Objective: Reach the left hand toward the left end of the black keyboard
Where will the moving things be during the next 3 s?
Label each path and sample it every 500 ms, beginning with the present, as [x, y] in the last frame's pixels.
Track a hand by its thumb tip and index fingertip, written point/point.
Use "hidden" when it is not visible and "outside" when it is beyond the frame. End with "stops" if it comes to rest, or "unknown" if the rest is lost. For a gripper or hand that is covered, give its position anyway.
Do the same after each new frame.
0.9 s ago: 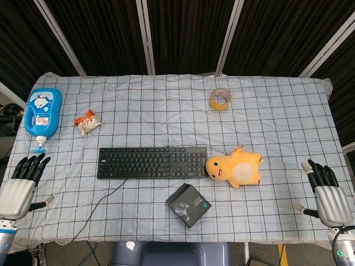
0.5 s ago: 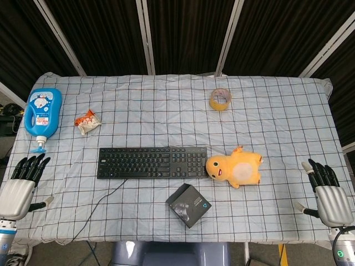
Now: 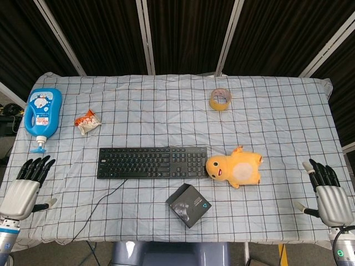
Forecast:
left robot hand: [55, 199]/[54, 160] [70, 193]/[79, 167] [83, 194]/[94, 175] [89, 188]/[98, 171] [93, 185]/[101, 170] [95, 186]/[102, 170] [96, 177]/[104, 161]

